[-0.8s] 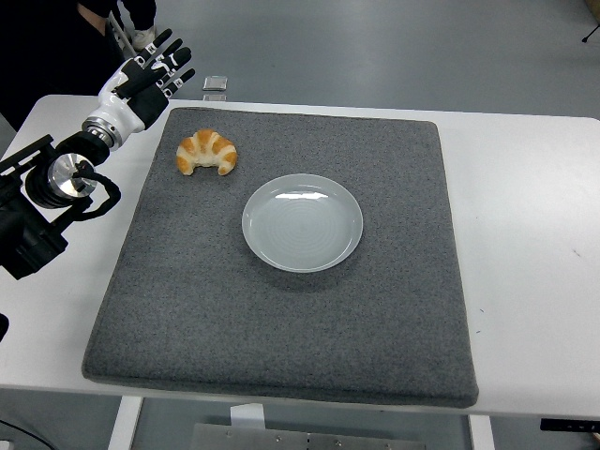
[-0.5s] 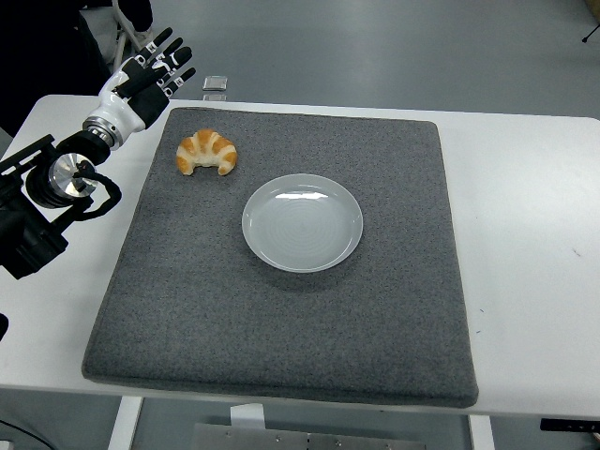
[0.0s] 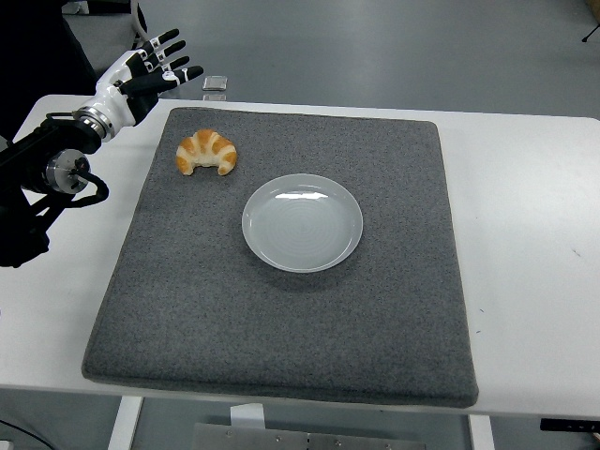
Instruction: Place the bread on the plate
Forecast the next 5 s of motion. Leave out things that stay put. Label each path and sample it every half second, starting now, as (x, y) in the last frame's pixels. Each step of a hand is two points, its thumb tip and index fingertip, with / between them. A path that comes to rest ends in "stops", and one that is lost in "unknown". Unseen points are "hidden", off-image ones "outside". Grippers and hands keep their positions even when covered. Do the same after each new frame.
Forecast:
croissant bread: (206, 152) (206, 152) (206, 152) (206, 152) (206, 152) (206, 152) (208, 152) (213, 144) (219, 87) (244, 41) (312, 72)
black and white robot hand: (202, 70)/(177, 32) (203, 98)/(195, 44) (202, 132)/(213, 70) (201, 160)/(223, 100) (202, 166)/(224, 112) (211, 171)/(229, 127) (216, 171)/(231, 137) (222, 158)/(234, 129) (228, 103)/(240, 72) (253, 61)/(271, 27) (317, 94)/(345, 62)

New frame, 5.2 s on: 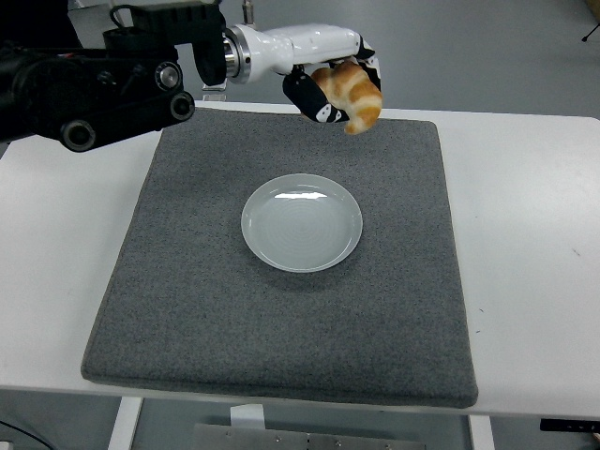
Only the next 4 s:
croissant bread: (344, 96) (333, 182) (315, 210) (304, 221) stops
black and white robot hand: (347, 117)/(379, 88) (334, 199)/(367, 181) (316, 226)/(347, 207) (304, 237)/(338, 216) (304, 236)/(352, 200) (330, 199)/(375, 133) (331, 86)/(336, 12) (238, 26)/(206, 2) (209, 30)/(178, 8)

